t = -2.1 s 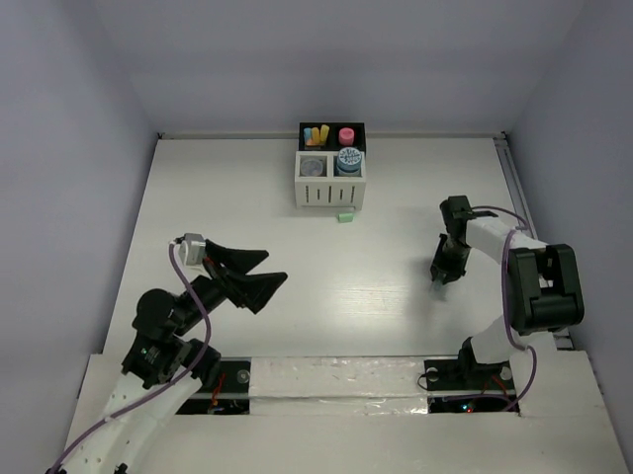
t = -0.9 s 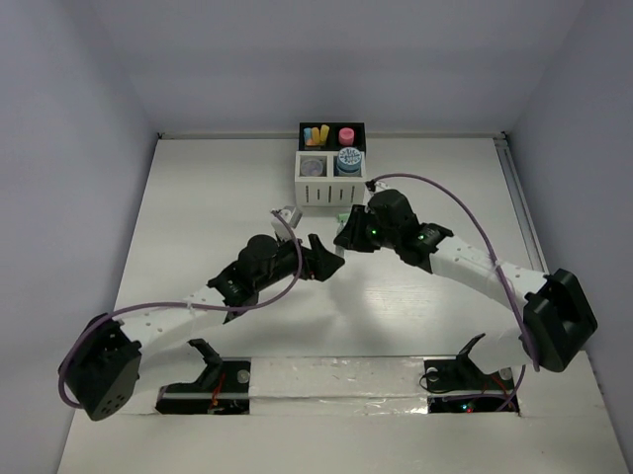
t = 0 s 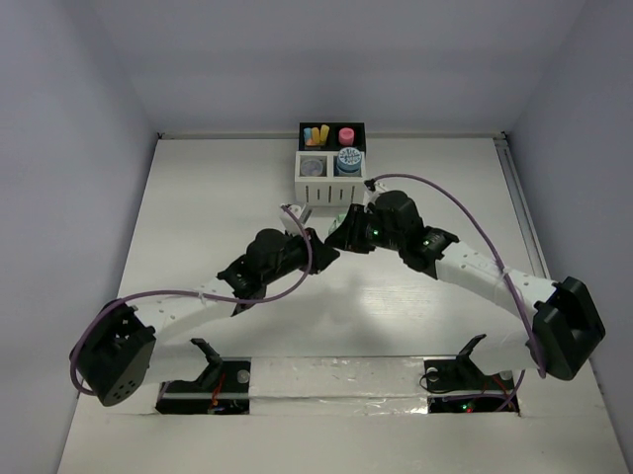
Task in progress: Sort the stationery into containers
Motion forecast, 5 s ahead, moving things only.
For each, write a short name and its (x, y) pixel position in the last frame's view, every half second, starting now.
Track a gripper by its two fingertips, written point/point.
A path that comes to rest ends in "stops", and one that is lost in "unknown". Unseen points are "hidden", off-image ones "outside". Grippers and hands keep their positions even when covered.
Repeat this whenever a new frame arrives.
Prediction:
pale green highlighter: (332, 234) (323, 233) (306, 233) stops
green highlighter cap: (345, 217) (345, 217) (345, 217) (345, 217) hidden hidden hidden (343, 258) (335, 263) stops
robot's left gripper: (336, 251)/(338, 251) (326, 246)/(329, 247) (310, 245)/(313, 246) stops
robot's right gripper: (324, 242)/(330, 243) (331, 236)/(342, 237) (345, 228)/(365, 230) (336, 220)/(358, 222) (336, 213)/(353, 215) (337, 216)/(351, 217) (328, 267)/(342, 259) (331, 270)/(354, 258) (326, 286)/(348, 281) (318, 266)/(339, 263) (320, 261)/(340, 257)

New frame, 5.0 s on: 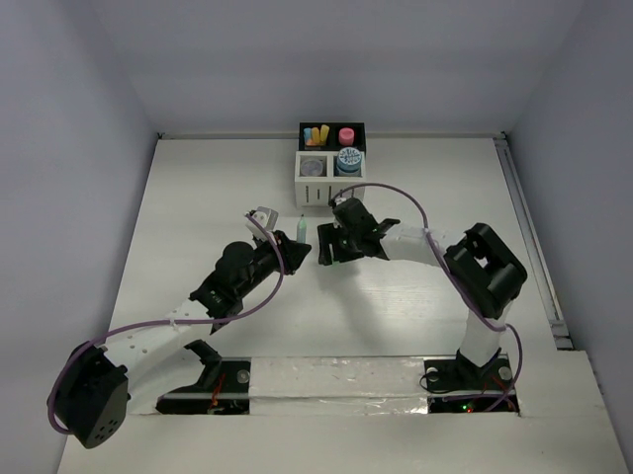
pale green highlighter: (301, 232) (300, 231) (301, 232) (308, 236) (320, 242) (321, 238) (319, 234) (319, 232) (319, 229) (320, 232) (321, 237)
green highlighter cap: (334, 260) (334, 260) (337, 257) (345, 251) hidden hidden hidden (318, 212) (318, 213) hidden hidden
robot's left gripper: (306, 244)/(309, 244) (305, 242)/(308, 243) (305, 242)/(308, 243) (314, 249)/(317, 250) (325, 257)/(328, 257) (327, 250)/(330, 251) (325, 243)/(328, 243) (324, 244)/(327, 245) (326, 239)/(328, 240) (324, 241)/(327, 242) (323, 251)/(326, 252)
robot's right gripper: (320, 261)/(340, 257) (321, 256)/(336, 251) (328, 254)/(335, 252) (336, 220)/(344, 219) (326, 185)/(334, 185) (318, 189)/(326, 190) (315, 195)/(323, 195) (314, 199)/(321, 199) (313, 202)/(321, 201) (313, 206)/(320, 206) (314, 219)/(321, 219)

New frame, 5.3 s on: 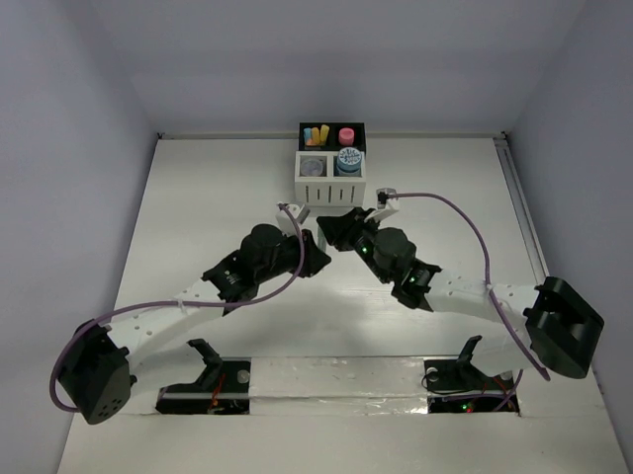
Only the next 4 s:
pale green highlighter: (321, 240) (317, 244) (328, 173) (318, 137) (323, 130) (324, 137) (319, 142) stops
green highlighter cap: hidden (315, 228) hidden hidden hidden hidden (318, 141) stops
robot's left gripper: (326, 253)/(329, 254) (327, 254)/(331, 255) (275, 237)/(303, 249) (235, 237)/(270, 243) (225, 233)/(262, 236) (223, 233)/(260, 235) (220, 232)/(257, 234) (221, 230)/(257, 233) (219, 211)/(254, 215)
robot's right gripper: (315, 223)/(321, 223) (317, 219)/(324, 220) (324, 140)/(331, 141) (316, 94)/(324, 94) (321, 88)/(328, 88) (317, 104)/(327, 104) (310, 84)/(341, 81) (413, 149)/(441, 149) (491, 203)/(516, 207)

